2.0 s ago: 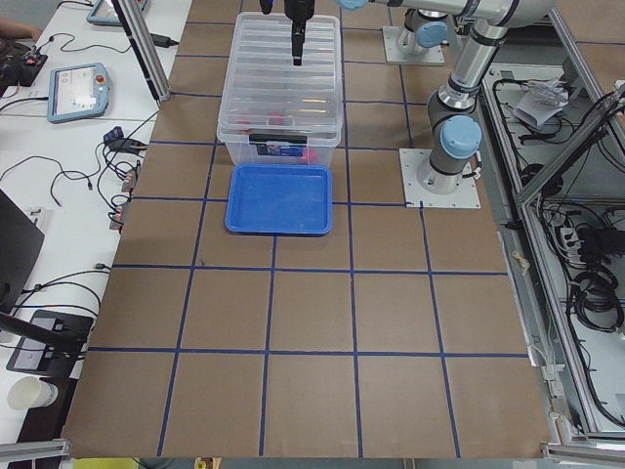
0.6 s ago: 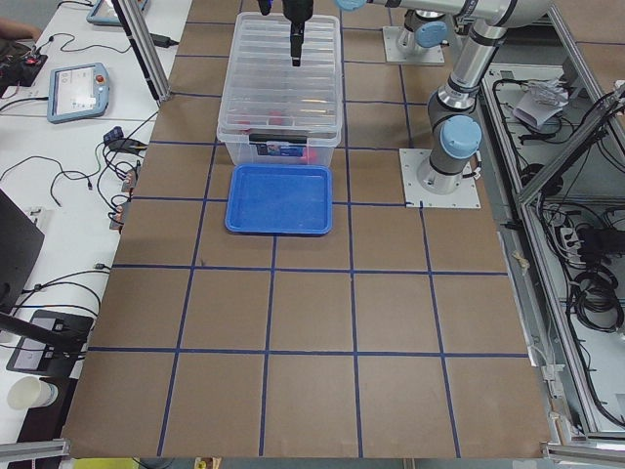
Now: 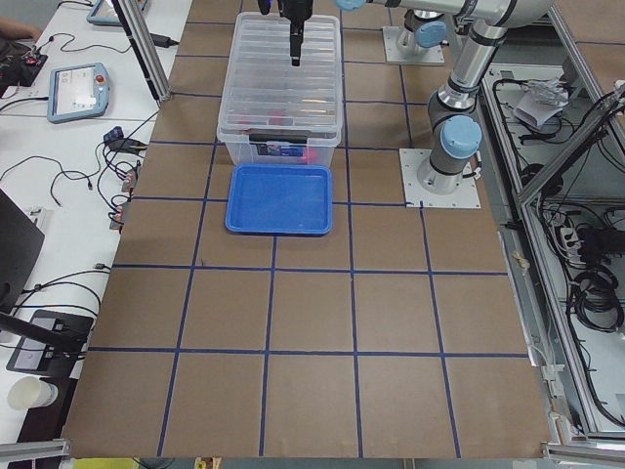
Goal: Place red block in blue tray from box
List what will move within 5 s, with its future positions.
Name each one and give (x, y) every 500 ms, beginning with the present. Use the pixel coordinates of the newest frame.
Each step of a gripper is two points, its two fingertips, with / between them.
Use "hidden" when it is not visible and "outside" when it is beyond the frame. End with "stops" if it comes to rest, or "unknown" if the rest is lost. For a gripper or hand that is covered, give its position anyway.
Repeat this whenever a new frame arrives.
clear plastic box lid: (283, 72) (283, 72) (283, 68) (284, 57) (285, 46) (286, 41) (287, 37) stops
robot's left gripper: (295, 67)/(297, 47) (295, 66)/(297, 46) (295, 66)/(297, 46) (296, 66)/(297, 46) (293, 68)/(293, 48) (285, 81)/(283, 60) (279, 96)/(277, 76) (281, 109)/(277, 90) (285, 118)/(280, 99) (288, 128)/(283, 110) (289, 139)/(283, 121)
robot's right gripper: (283, 18)/(281, 3) (285, 20)/(283, 4) (284, 17)/(283, 1) (284, 10)/outside (284, 4)/outside outside outside outside outside outside outside

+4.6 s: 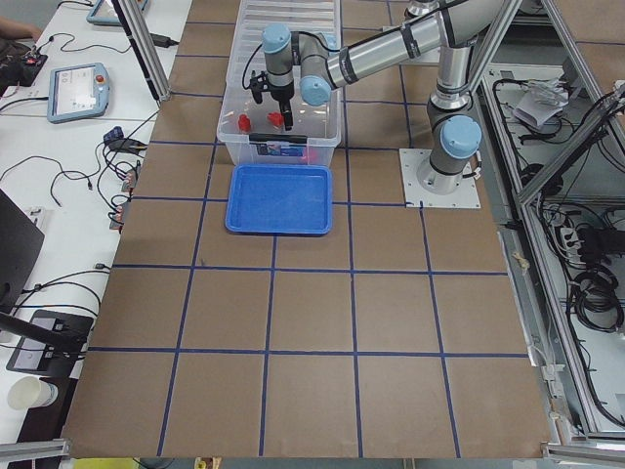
red block: hidden hidden hidden hidden hidden hidden (268, 121) (263, 130) (262, 147) (268, 181) (270, 190)
robot's left gripper: (288, 130)/(283, 112) (289, 140)/(283, 122) (288, 147)/(282, 129) (285, 150)/(279, 132) (284, 148)/(280, 138) (277, 136)/(275, 130) (270, 115)/(267, 108) (265, 116)/(263, 108) (264, 157)/(264, 147) (269, 190)/(270, 180) (275, 200)/(275, 191)

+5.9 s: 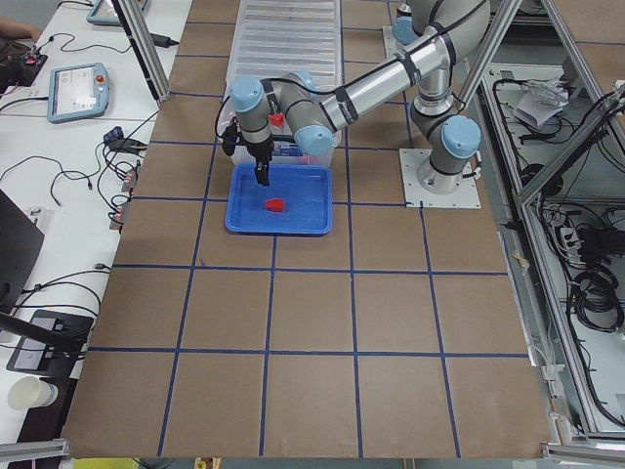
clear plastic box lid: (287, 35) (287, 35) (287, 36) (287, 42) (285, 52) (284, 62) (283, 68) stops
robot's left gripper: (267, 186)/(269, 163) (264, 132)/(264, 111) (272, 83)/(273, 63) (288, 73)/(290, 54) (295, 74)/(296, 54) (285, 80)/(286, 59) stops
robot's right gripper: outside outside outside outside (294, 3)/outside (291, 10)/outside (292, 14)/(291, 1) (286, 0)/outside outside stops

